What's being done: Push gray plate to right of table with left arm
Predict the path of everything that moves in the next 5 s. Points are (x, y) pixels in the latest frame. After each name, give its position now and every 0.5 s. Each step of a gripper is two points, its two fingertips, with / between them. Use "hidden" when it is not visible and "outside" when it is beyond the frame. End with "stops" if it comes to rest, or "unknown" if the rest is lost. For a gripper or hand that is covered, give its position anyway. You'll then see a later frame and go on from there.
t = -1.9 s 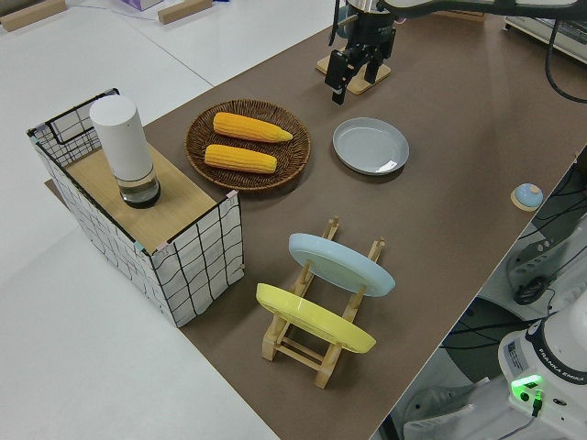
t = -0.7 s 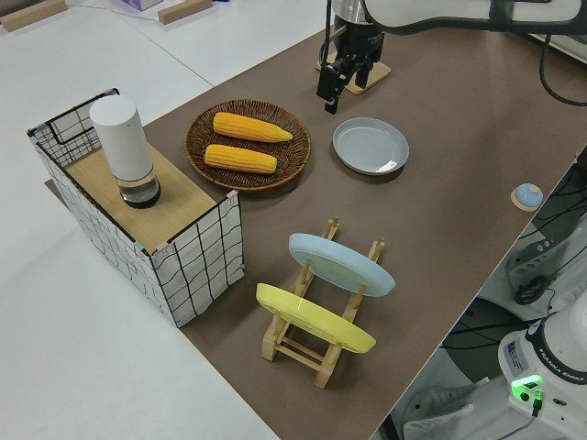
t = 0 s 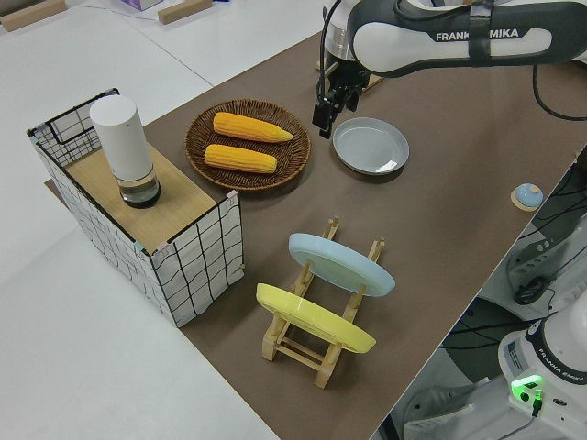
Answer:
gray plate: (371, 146) (371, 146) (371, 146) (371, 146) (371, 146) (370, 146) (370, 147) (370, 145) (390, 133) (411, 121) (430, 111)
black robot gripper: (325, 137)/(351, 110) (335, 148)/(359, 121) (345, 159)/(366, 133) (344, 172)/(365, 145) (343, 186)/(363, 158) (348, 180)/(362, 160) (352, 174)/(360, 162) (354, 172)/(359, 165) (378, 159)/(382, 154) (403, 147)/(407, 141) (423, 136)/(427, 131)

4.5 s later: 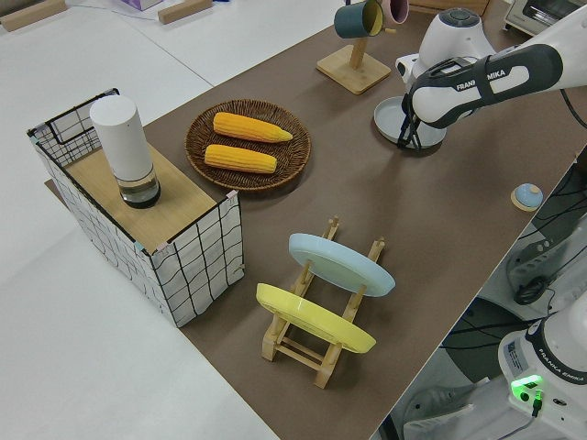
gray plate: (410, 122) (428, 112) (447, 102) (465, 92) (474, 86) (481, 80) stops
black robot gripper: (402, 148)/(405, 142) (422, 137)/(426, 131) (442, 126)/(446, 121) (462, 116)/(466, 110) (471, 109)/(475, 104) (479, 104)/(484, 97) (480, 104)/(491, 93) (472, 94)/(488, 78) (458, 77)/(478, 54) (440, 64)/(464, 37) (407, 65)/(435, 41)

